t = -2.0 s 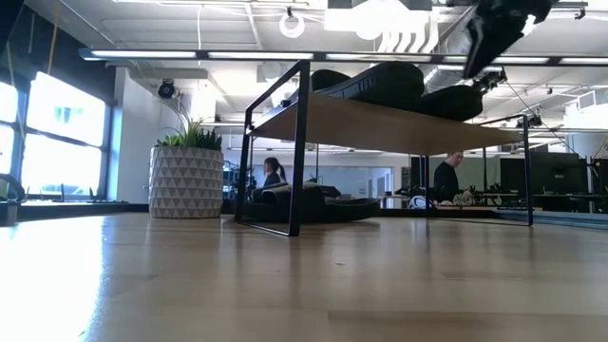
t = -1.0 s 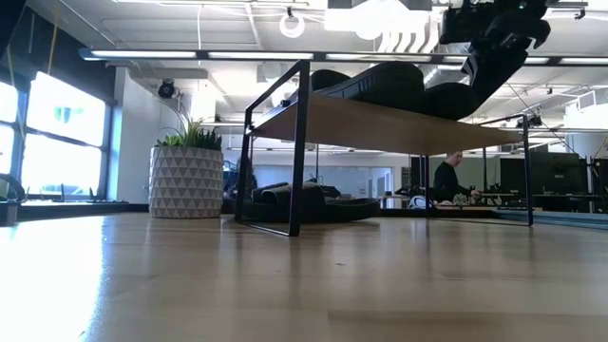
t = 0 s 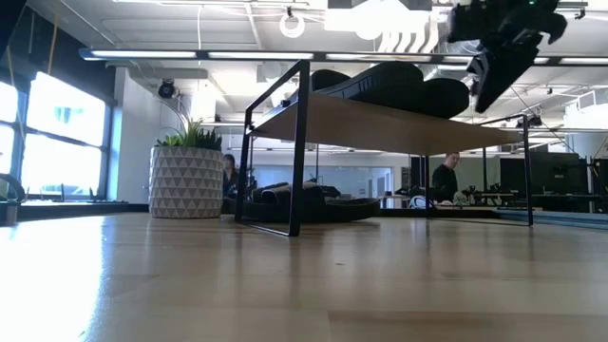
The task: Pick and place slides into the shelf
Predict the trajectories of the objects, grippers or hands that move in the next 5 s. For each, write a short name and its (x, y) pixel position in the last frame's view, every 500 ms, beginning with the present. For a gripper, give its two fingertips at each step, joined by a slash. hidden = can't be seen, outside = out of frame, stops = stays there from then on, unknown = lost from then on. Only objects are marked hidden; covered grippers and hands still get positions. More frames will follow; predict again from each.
pink slide sandal: hidden hidden hidden hidden hidden hidden (600, 225) (581, 164) (561, 141) (549, 169) (538, 198)
robot's right gripper: (479, 111)/(479, 111) outside outside outside outside outside outside outside (512, 69)/(512, 69) (527, 155)/(527, 155) (516, 180)/(516, 180)

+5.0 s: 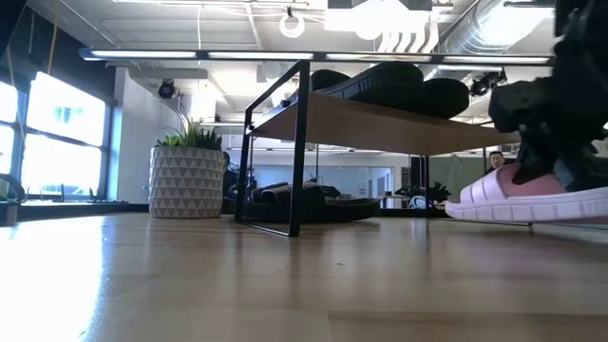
pink slide sandal: (538, 198) (535, 200) (533, 202) (530, 204) (532, 211) (533, 211) (534, 211) (534, 211) (534, 211) (518, 211) (498, 211)
robot's right gripper: (516, 180)/(516, 180) (509, 184)/(509, 184) (507, 187)/(503, 176) (507, 176)/(501, 163) (523, 192)/(514, 179) (550, 176)/(540, 166) outside outside outside outside (577, 239)/(577, 239)

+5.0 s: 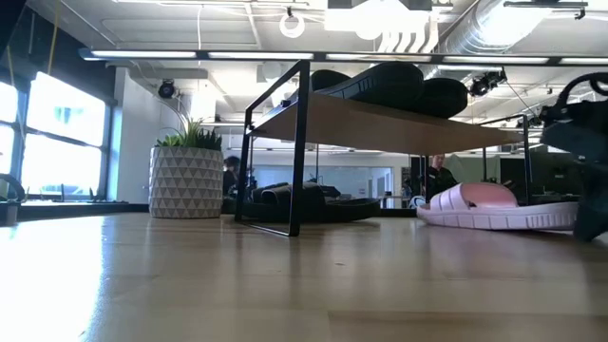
pink slide sandal: (498, 211) (481, 209) stops
robot's right gripper: (577, 239)/(577, 239) (533, 229)/(533, 229) (517, 228)/(517, 228) (502, 219)/(502, 219) (517, 219)/(517, 219) (545, 99)/(545, 99) outside outside outside outside outside

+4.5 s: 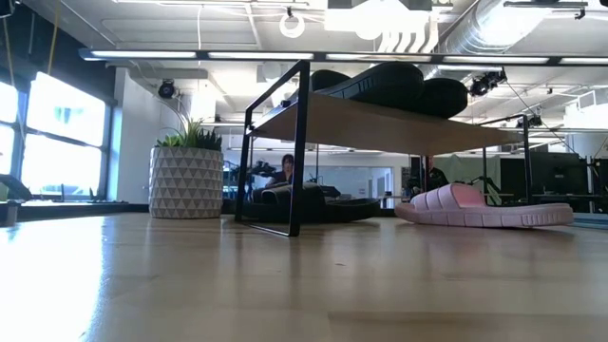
pink slide sandal: hidden hidden (24, 237) (50, 240) (104, 241) (181, 215) (256, 163) (263, 165) (269, 161) (259, 158) (246, 168)
robot's left gripper: outside outside outside outside outside outside (26, 138)/(92, 90) (33, 133)/(97, 86) (36, 133)/(100, 86) (48, 114)/(108, 64) (29, 125)/(93, 75)
robot's right gripper: outside outside outside outside (458, 123)/(405, 103) (536, 76)/(449, 64) outside outside outside (568, 252)/(492, 187) (524, 253)/(485, 205)

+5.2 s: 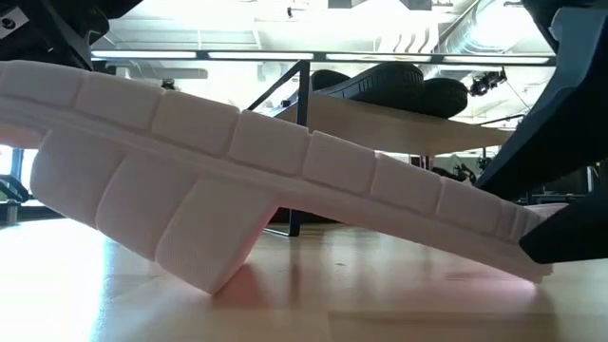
pink slide sandal: (242, 176) (225, 172) (241, 153) (269, 128) (252, 128) (220, 144) (253, 158) (273, 193) (266, 215) stops
robot's left gripper: (29, 124)/(93, 74) (27, 127)/(86, 73) (50, 110)/(77, 40) (99, 58)/outside (7, 108)/outside outside outside outside outside (31, 209)/(32, 167) (53, 233)/(98, 202)
robot's right gripper: (523, 254)/(484, 207) (437, 230)/(427, 204) (438, 212)/(438, 211) (553, 186)/(553, 186) outside (411, 12)/(411, 12) (352, 70)/(352, 70) (365, 69)/(358, 79) (402, 11)/(392, 15) outside outside

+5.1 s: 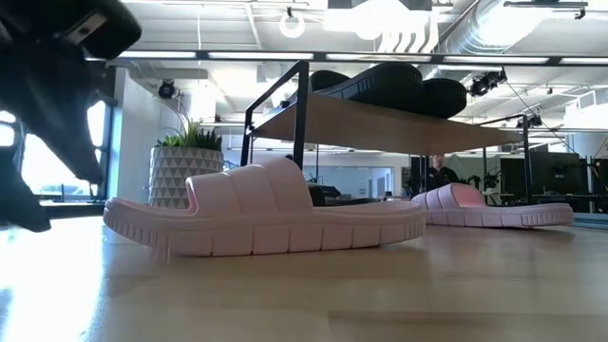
pink slide sandal: (266, 215) (266, 215) (269, 215) (291, 212) (306, 193) (351, 68) hidden hidden hidden hidden hidden
robot's left gripper: (65, 224)/(110, 189) (103, 218)/(149, 182) (136, 244)/(180, 212) (176, 216)/(180, 213) (174, 173)/(179, 168) (178, 74)/(182, 67) outside outside outside outside outside

